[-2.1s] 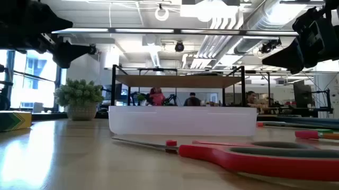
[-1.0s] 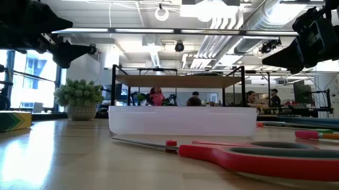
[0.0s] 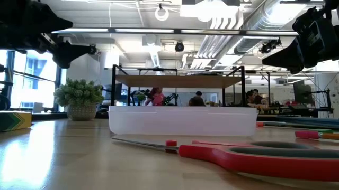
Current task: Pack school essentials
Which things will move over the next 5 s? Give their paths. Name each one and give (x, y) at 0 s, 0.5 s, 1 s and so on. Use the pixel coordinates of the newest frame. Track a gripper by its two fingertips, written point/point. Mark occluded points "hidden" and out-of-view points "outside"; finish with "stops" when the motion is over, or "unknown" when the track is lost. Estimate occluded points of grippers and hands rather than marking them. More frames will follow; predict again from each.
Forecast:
robot's left gripper: (88, 47)/(71, 24) (88, 47)/(71, 24) (88, 47)/(71, 24) (88, 47)/(71, 24) (90, 49)/(76, 27) (90, 52)/(86, 31) (86, 61)/(93, 44) (79, 65)/(94, 52) (53, 80)/(79, 69) (4, 87)/(45, 81) outside/(11, 88)

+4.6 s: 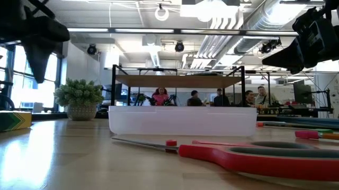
yellow and green crayon box: (12, 121) (12, 121) (12, 121) (12, 121) (13, 121) (16, 120) (24, 114) (53, 93) (118, 61) (139, 69) (150, 87)
robot's left gripper: outside/(36, 82) outside/(11, 90) outside/(12, 103) outside/(9, 119) outside/(11, 123) outside/(11, 123) (0, 118)/(28, 118) (53, 95)/(66, 91) (122, 65)/(124, 60) (152, 69)/(151, 67) (154, 92)/(152, 95)
robot's right gripper: (262, 62)/(262, 62) (262, 64)/(262, 64) (262, 64)/(262, 64) (262, 65)/(262, 65) (262, 66)/(262, 66) (262, 66)/(262, 66) (262, 66)/(262, 66) (262, 66)/(262, 66) (263, 67)/(263, 67) stops

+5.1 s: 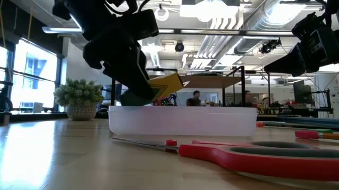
yellow and green crayon box: (152, 91) (152, 91) (153, 126) stops
robot's left gripper: (153, 93)/(150, 96) (154, 95)/(151, 97) (157, 91)/(155, 92) (160, 56)/(158, 50) (144, 30)/(136, 8) (142, 36)/(135, 10) (146, 40)/(145, 15) (149, 44)/(151, 22) (156, 42)/(159, 27) (160, 46)/(161, 32) (160, 46)/(161, 32)
robot's right gripper: (263, 70)/(263, 70) (263, 70)/(263, 70) (263, 70)/(263, 70) (264, 70)/(264, 70) (264, 73)/(264, 73) (265, 73)/(265, 73) (265, 73)/(265, 73) (266, 73)/(266, 73) (267, 73)/(267, 73) (264, 58)/(264, 63) (282, 72)/(285, 78)

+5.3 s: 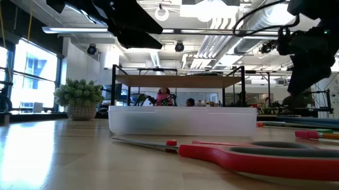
dark pencil with orange eraser cap: (298, 126) (298, 126) (298, 126) (298, 126) (298, 126) (298, 126) (298, 125) (290, 114) (251, 76) (214, 70) (193, 80)
robot's left gripper: (160, 46)/(161, 32) (160, 46)/(161, 31) (160, 46)/(161, 31) (160, 46)/(161, 31) (160, 46)/(161, 31) (160, 46)/(161, 31) (160, 46)/(161, 31) (156, 52)/(156, 39) (140, 71)/(138, 62) (117, 87)/(112, 83) (113, 89)/(108, 87)
robot's right gripper: (289, 93)/(292, 96) (293, 115)/(297, 114) (289, 125)/(292, 124) (295, 130)/(297, 129) (297, 131)/(298, 130) (298, 131)/(298, 131) (295, 128)/(295, 128) (286, 116)/(286, 116) (246, 75)/(246, 75) (205, 69)/(205, 69) (187, 81)/(187, 81)

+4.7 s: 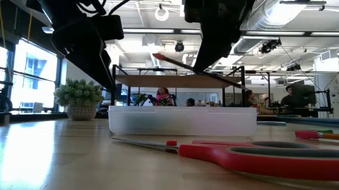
dark pencil with orange eraser cap: (201, 72) (188, 85) (183, 102) (178, 118) (174, 130) stops
robot's left gripper: (113, 89)/(108, 87) (113, 90)/(108, 87) (113, 89)/(108, 87) (112, 90)/(107, 86) (106, 83)/(88, 74) (71, 76)/(15, 52) (16, 68)/outside outside outside outside outside
robot's right gripper: (196, 72)/(196, 72) (186, 86)/(186, 86) (189, 100)/(189, 100) (189, 99)/(188, 100) (191, 86)/(189, 87) (203, 56)/(201, 57) (206, 57)/(205, 58) (202, 61)/(202, 62) (199, 62)/(200, 63) (193, 60)/(196, 61) (193, 60)/(196, 62)

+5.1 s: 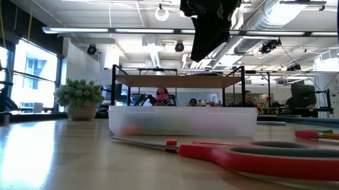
pale pink pen: hidden hidden hidden hidden hidden hidden hidden (15, 102) (74, 96) (133, 89) (168, 85)
robot's left gripper: outside outside outside outside outside outside outside (27, 96)/(27, 96) (157, 44)/(157, 44) (192, 45)/(192, 45) (191, 85)/(191, 85)
robot's right gripper: (193, 60)/(196, 62) (193, 60)/(196, 62) (193, 60)/(197, 62) (193, 60)/(197, 62) (193, 60)/(197, 62) (193, 60)/(197, 62) (194, 60)/(197, 62) (197, 51)/(200, 53) (201, 40)/(204, 42) (202, 40)/(206, 43) (207, 43)/(210, 45)

